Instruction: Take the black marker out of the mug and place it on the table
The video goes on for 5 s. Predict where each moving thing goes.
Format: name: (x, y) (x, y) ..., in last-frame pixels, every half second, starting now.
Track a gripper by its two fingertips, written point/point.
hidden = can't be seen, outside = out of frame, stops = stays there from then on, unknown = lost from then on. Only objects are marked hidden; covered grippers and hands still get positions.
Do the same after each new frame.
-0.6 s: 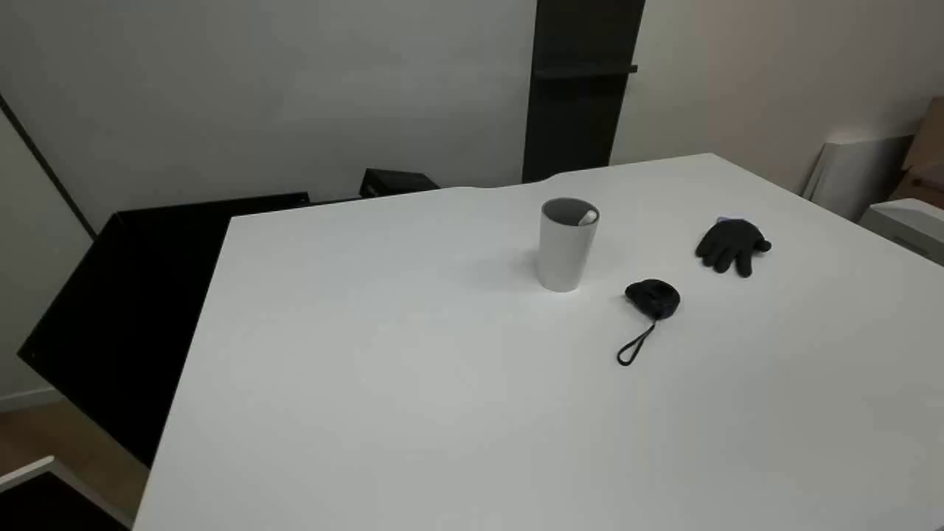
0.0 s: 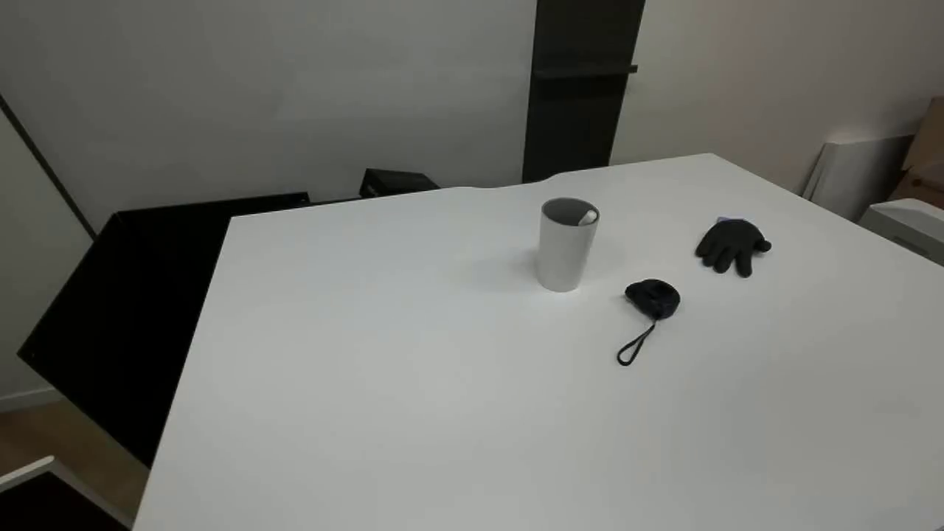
gripper: outside outside outside (920, 28)/(860, 45) (809, 21)/(764, 38) (758, 66)/(720, 85) (759, 62)/(721, 81) (710, 78)/(674, 102) (638, 125)/(606, 154) (622, 161)/(591, 190) (614, 181)/(583, 211)

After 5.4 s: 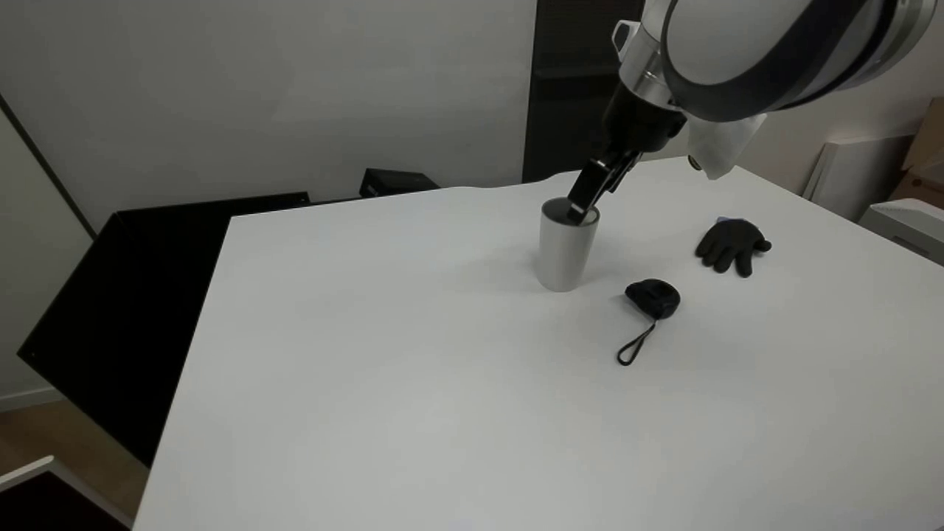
black marker with white cap: (571, 245) (571, 245) (571, 245) (569, 243) (571, 220) (592, 158) (647, 190) (705, 228) (763, 267) (766, 320) (770, 344)
gripper: (606, 189)/(576, 218) (604, 199)/(576, 227) (595, 213)/(580, 227) (591, 214)/(582, 222) (590, 185)/(580, 193) (610, 124)/(599, 129) (693, 75)/(681, 82) (768, 136)/(756, 141) (779, 218)/(766, 221) (781, 268)/(768, 271) (792, 288)/(778, 290)

